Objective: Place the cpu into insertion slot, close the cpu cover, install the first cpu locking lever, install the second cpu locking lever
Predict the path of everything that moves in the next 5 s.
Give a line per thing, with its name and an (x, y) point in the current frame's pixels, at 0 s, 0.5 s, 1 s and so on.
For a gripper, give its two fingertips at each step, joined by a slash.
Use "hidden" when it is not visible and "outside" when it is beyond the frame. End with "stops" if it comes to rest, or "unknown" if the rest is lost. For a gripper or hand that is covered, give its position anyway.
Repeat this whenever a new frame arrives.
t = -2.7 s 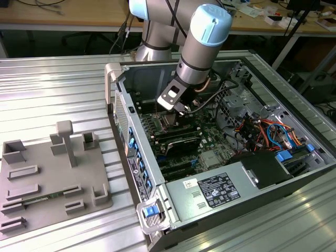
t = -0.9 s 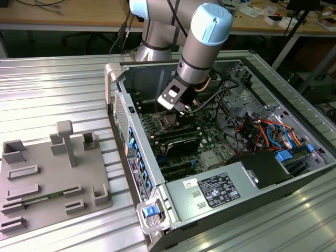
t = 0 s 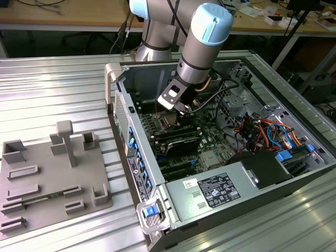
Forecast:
gripper: (178, 124)/(171, 110) (178, 123)/(172, 111) (177, 123)/(172, 112) (177, 123)/(172, 112) (178, 123)/(172, 112) (178, 124)/(172, 111) (178, 123)/(172, 110) (179, 121)/(172, 108) (178, 119)/(174, 110) (177, 116)/(175, 112) (176, 114)/(176, 114)

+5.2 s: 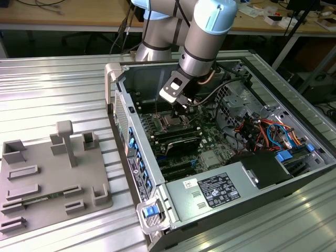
gripper: (176, 114)/(176, 114) (176, 114)/(176, 114) (176, 113)/(176, 113) (177, 113)/(177, 112) (178, 110)/(178, 110) (178, 107)/(178, 107) (179, 107)/(179, 107) (181, 107)/(180, 107) (181, 106)/(181, 106) (185, 104)/(185, 104) (190, 103)/(190, 103)

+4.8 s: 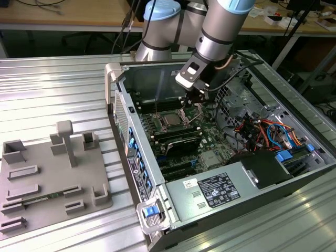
gripper: (188, 104)/(188, 103) (192, 102)/(192, 102) (195, 100)/(194, 100) (199, 99)/(199, 99) (200, 99)/(200, 99) (200, 99)/(200, 99) (200, 99)/(200, 99) (201, 99)/(201, 99) (202, 99)/(202, 98) (204, 98)/(204, 98) (206, 98)/(206, 98)

